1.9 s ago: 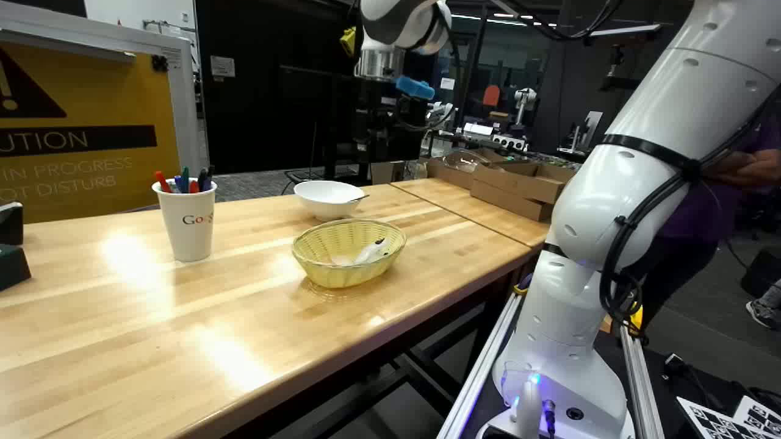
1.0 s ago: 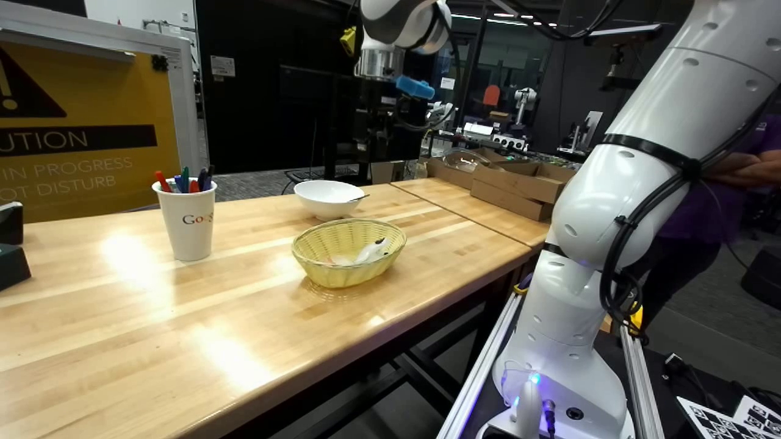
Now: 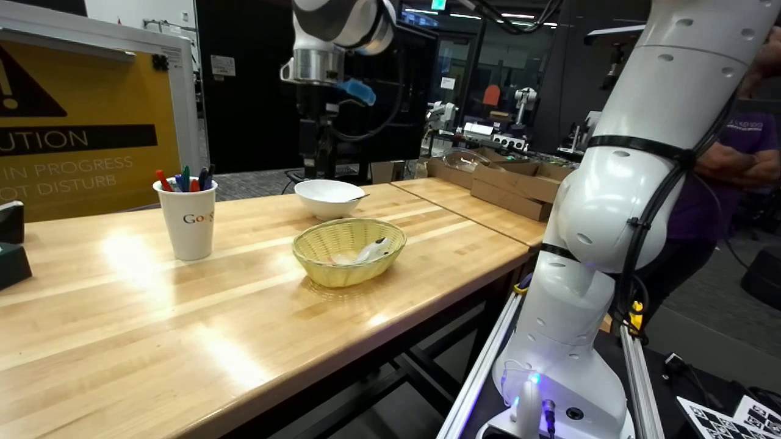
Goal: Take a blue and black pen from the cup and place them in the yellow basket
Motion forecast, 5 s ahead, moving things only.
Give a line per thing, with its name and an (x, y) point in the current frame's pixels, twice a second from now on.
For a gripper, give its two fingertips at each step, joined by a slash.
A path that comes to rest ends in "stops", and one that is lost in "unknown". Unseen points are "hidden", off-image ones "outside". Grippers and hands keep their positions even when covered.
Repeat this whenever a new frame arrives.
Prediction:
gripper: (321, 172)/(311, 179) (296, 169)/(287, 177) (293, 166)/(289, 174) (264, 147)/(261, 155) (228, 155)/(227, 163) (220, 161)/(221, 169) (222, 161)/(224, 169) (216, 171)/(220, 178) (210, 179)/(212, 183) (208, 174)/(209, 176) (209, 168)/(210, 169)

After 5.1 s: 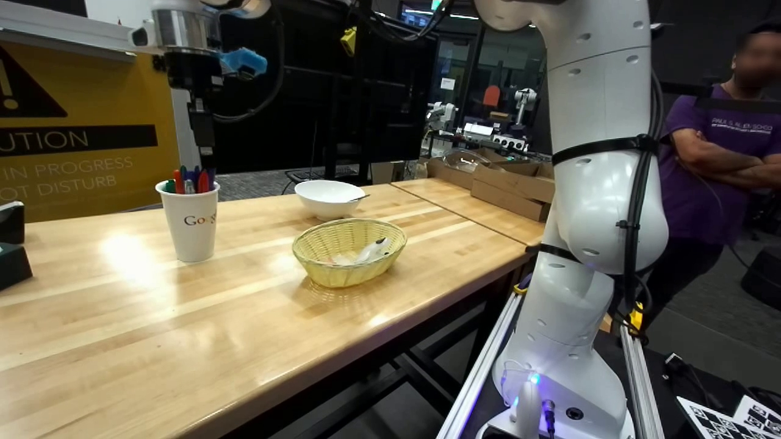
blue pen: (200, 204) (204, 189) (211, 168) (231, 168) (250, 167) (270, 168) (299, 184) (328, 199) (354, 219) (367, 242) (349, 250)
black pen: (200, 198) (203, 183) (207, 163) (224, 163) (242, 162) (259, 162) (289, 179) (318, 195) (342, 217) (354, 244) (351, 250)
gripper: (210, 166)/(210, 167) (210, 155)/(210, 156) (222, 133)/(221, 134) (247, 122)/(247, 123) (265, 126)/(265, 127) (282, 131)/(282, 132) (311, 138)/(312, 139) (338, 164)/(338, 165) (363, 184)/(362, 185) (371, 193)/(370, 197) (361, 184)/(358, 191)

